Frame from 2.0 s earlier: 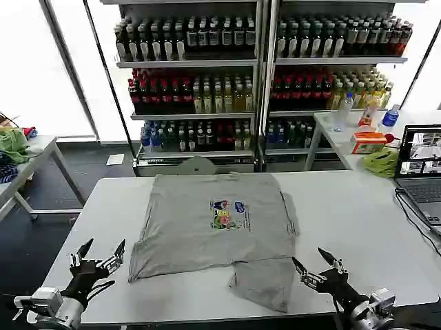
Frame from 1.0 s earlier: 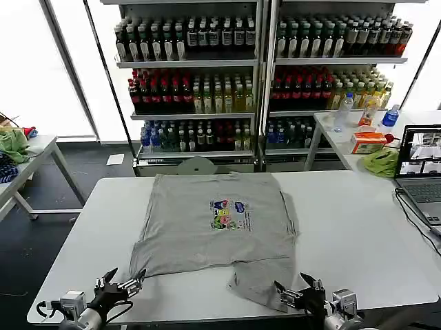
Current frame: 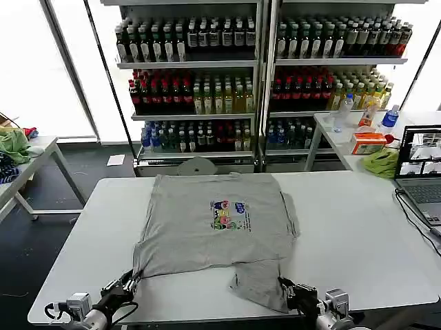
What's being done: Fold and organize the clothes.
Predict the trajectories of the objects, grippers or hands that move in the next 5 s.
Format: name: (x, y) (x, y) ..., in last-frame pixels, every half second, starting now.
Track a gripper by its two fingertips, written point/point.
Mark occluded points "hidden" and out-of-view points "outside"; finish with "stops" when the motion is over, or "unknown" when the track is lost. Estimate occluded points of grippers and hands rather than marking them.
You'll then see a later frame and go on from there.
gray printed T-shirt: (220, 230) (219, 232) (218, 234) (217, 235) (217, 235) (217, 235) (217, 237) (217, 241) (217, 239) (218, 227) (216, 217)
robot's left gripper: (140, 276)/(140, 276) (138, 277)/(138, 277) (130, 280)/(131, 280) (130, 279)/(131, 279) (131, 276)/(132, 276) (130, 277)/(130, 277) (128, 276)/(129, 276) (124, 280)/(124, 280) (126, 266)/(127, 266) (134, 239)/(134, 239) (139, 223)/(140, 223)
robot's right gripper: (279, 281)/(279, 281) (283, 282)/(283, 282) (284, 290)/(284, 290) (275, 295)/(298, 286) (277, 287)/(284, 284) (276, 286)/(276, 286) (279, 288)/(279, 288) (281, 296)/(281, 296) (280, 272)/(280, 272) (282, 243)/(282, 243) (277, 222)/(277, 222)

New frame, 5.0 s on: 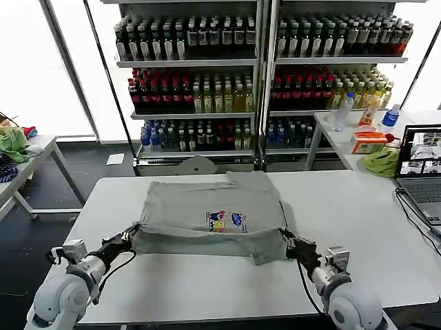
gray printed T-shirt: (216, 217) (216, 214) (216, 215) (216, 215) (216, 215) (216, 215) (215, 216) (215, 216) (214, 221) (213, 234) (211, 250)
robot's left gripper: (139, 223)/(140, 223) (133, 221)/(152, 218) (125, 219)/(145, 216) (122, 230)/(143, 229) (132, 242)/(152, 241) (133, 246)/(152, 245) (144, 247)/(144, 247) (143, 248)/(143, 248) (140, 255)/(140, 255) (132, 268)/(132, 268) (122, 290)/(123, 290)
robot's right gripper: (277, 222)/(277, 222) (260, 212)/(281, 208) (265, 210)/(285, 206) (272, 227)/(294, 223) (280, 240)/(292, 238) (286, 245)/(286, 245) (285, 246)/(285, 246) (283, 248)/(283, 248) (285, 254)/(285, 254) (293, 271)/(293, 271) (296, 284)/(296, 284)

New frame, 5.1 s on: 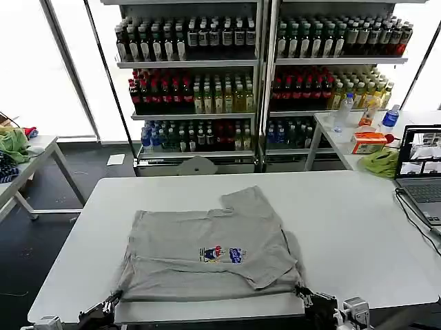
robot's left gripper: (111, 293)/(135, 290) (105, 287)/(130, 285) (102, 260)/(126, 259) (110, 233)/(131, 233) (120, 221)/(139, 220) (120, 215)/(139, 215) (125, 215)/(143, 214) (141, 214)/(141, 214) (147, 219)/(147, 219) (147, 215)/(147, 215) (141, 206)/(141, 206)
robot's right gripper: (283, 289)/(307, 281) (284, 282)/(308, 275) (276, 237)/(298, 230) (265, 199)/(284, 193) (251, 191)/(268, 186) (248, 193)/(248, 193) (248, 196)/(248, 196) (250, 194)/(250, 194) (249, 193)/(249, 193) (249, 187)/(249, 187) (260, 190)/(260, 190)

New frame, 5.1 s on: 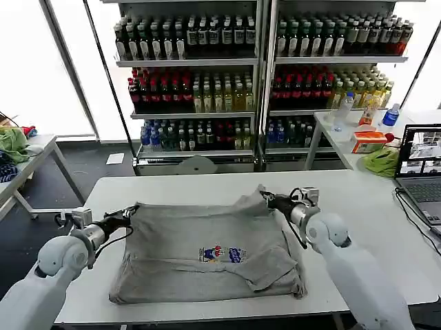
gray printed T-shirt: (209, 251) (209, 257) (211, 268) (212, 271) (213, 271) (213, 271) (213, 271) (213, 271) (204, 271) (153, 268) (132, 264)
robot's left gripper: (138, 205)/(139, 205) (136, 215)/(137, 215) (135, 245)/(135, 245) (125, 262)/(148, 268) (106, 253)/(131, 256) (110, 265)/(135, 263) (133, 272)/(133, 272) (136, 276)/(136, 276) (126, 274)/(126, 274) (66, 258)/(66, 258) (53, 226)/(53, 226)
robot's right gripper: (262, 193)/(262, 193) (279, 213)/(279, 213) (283, 248)/(283, 248) (275, 258)/(297, 254) (293, 228)/(317, 224) (310, 225)/(335, 220) (315, 224)/(341, 219) (315, 222)/(341, 217) (314, 218)/(339, 213) stops

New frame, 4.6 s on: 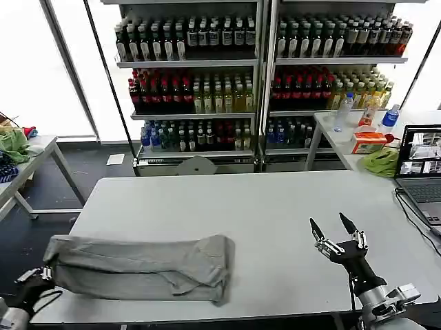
gray printed T-shirt: (141, 267) (130, 263) (156, 265) (161, 270) (163, 270) (163, 270) (163, 270) (163, 270) (163, 270) (152, 268) (138, 264)
robot's left gripper: (53, 252)/(53, 252) (66, 222)/(66, 222) (140, 233)/(140, 233) (174, 255)/(174, 255) (172, 253)/(194, 256) (171, 246)/(193, 247) (130, 240)/(153, 240) (110, 255)/(132, 253) (118, 261)/(139, 258) (142, 263)/(143, 263) (140, 261)/(140, 261)
robot's right gripper: (311, 216)/(336, 211) (311, 216)/(337, 212) (311, 219)/(338, 215) (310, 221)/(336, 216) (307, 222)/(333, 218) (307, 222)/(332, 217) (305, 223)/(330, 217) (305, 221)/(330, 216) (304, 219)/(330, 213) stops

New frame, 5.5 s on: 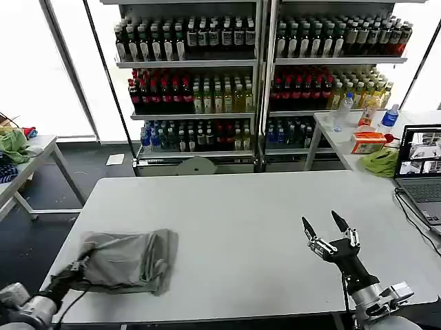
gray printed T-shirt: (124, 261) (66, 246) (80, 238) (125, 244) (167, 246) (185, 251) (185, 251) (186, 252) (187, 253) (212, 250) (236, 247)
robot's left gripper: (94, 250)/(94, 250) (37, 221)/(38, 221) (63, 209)/(64, 209) (147, 223)/(147, 223) (188, 229)/(207, 220) (191, 215)/(207, 204) (156, 210)/(170, 199) (139, 212)/(155, 200) (133, 214)/(149, 202) (135, 213)/(151, 203) (137, 215)/(153, 204)
robot's right gripper: (303, 215)/(328, 209) (304, 212)/(329, 207) (306, 212)/(331, 207) (302, 216)/(327, 211) (287, 221)/(311, 216) (256, 231)/(277, 227) (217, 240)/(237, 238) (211, 249)/(211, 249) (217, 250)/(217, 250) (244, 246)/(263, 242) (266, 235)/(286, 231)

